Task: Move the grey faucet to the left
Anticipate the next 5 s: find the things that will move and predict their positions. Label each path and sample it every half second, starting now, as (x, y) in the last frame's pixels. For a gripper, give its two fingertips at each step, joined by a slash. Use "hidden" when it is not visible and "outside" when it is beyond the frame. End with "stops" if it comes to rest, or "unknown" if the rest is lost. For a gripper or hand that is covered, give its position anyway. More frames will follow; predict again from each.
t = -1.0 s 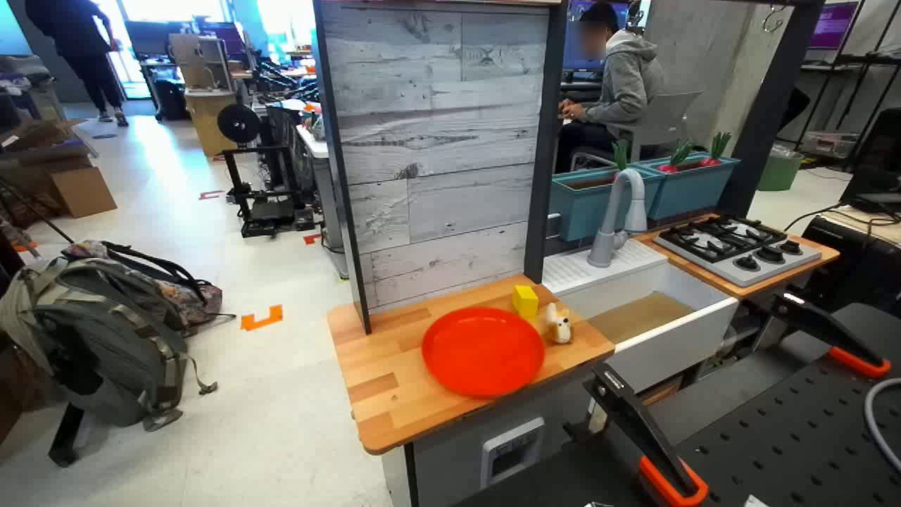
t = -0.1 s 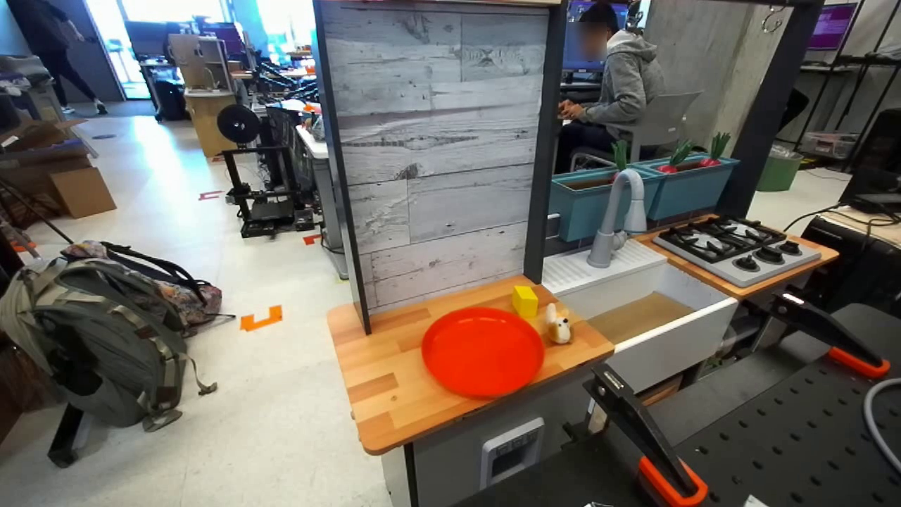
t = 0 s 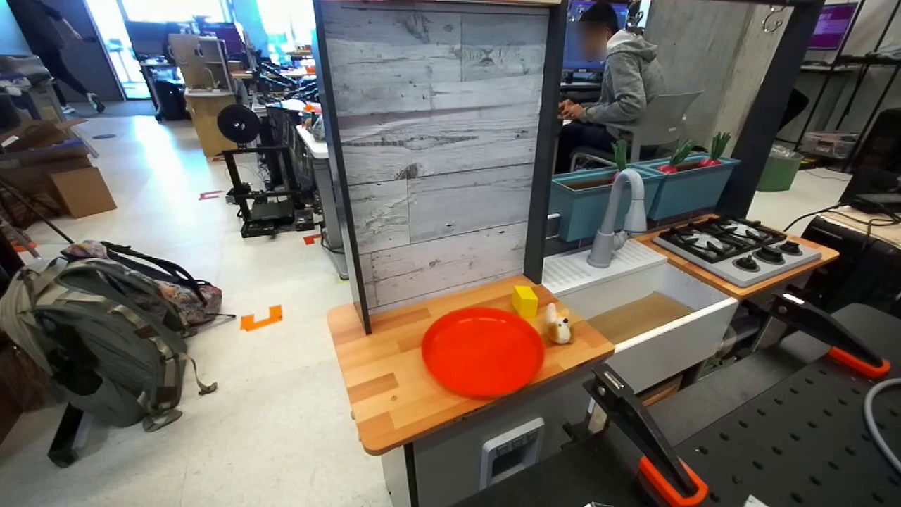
gripper: outside outside (729, 42)/(658, 35) (725, 45)/(654, 39) (706, 114)/(645, 110) (688, 169)/(634, 168) (676, 194)/(627, 195) (653, 204)/(632, 205) (642, 205)/(629, 205) (632, 205)/(619, 204) (606, 201)/(594, 198)

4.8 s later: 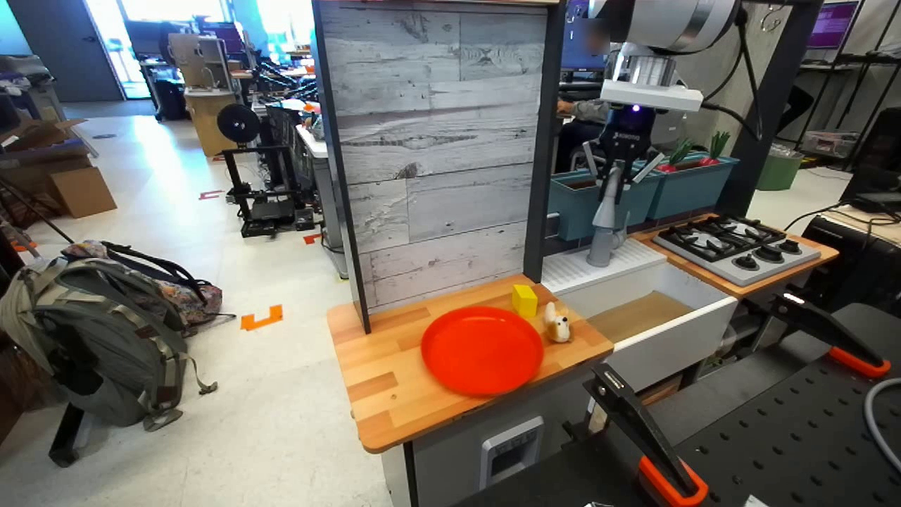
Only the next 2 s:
gripper: (616, 203)/(603, 200) (601, 200)/(589, 196) (590, 198)/(573, 192) (587, 198)/(549, 181) (590, 198)/(550, 180)

